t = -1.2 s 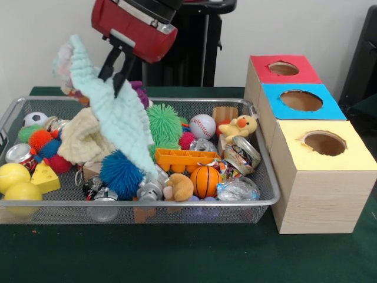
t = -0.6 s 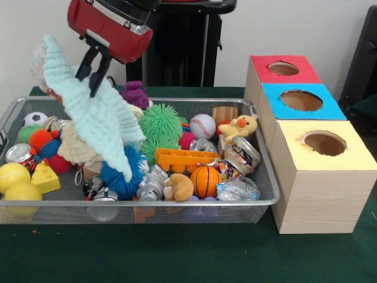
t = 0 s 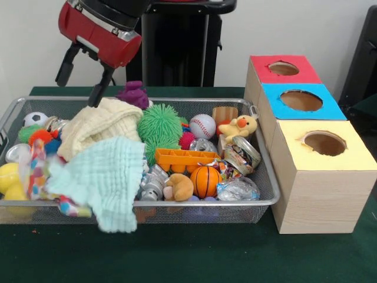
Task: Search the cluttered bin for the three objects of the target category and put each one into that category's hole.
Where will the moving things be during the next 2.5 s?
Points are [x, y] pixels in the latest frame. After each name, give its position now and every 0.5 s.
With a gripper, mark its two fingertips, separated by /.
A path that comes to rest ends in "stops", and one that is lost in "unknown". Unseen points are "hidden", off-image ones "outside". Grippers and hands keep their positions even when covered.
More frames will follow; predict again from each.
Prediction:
gripper: [83, 101]/[60, 86] [109, 106]/[86, 93] [154, 116]/[131, 106] [190, 128]/[167, 120] [208, 151]/[185, 144] [216, 152]/[195, 146]

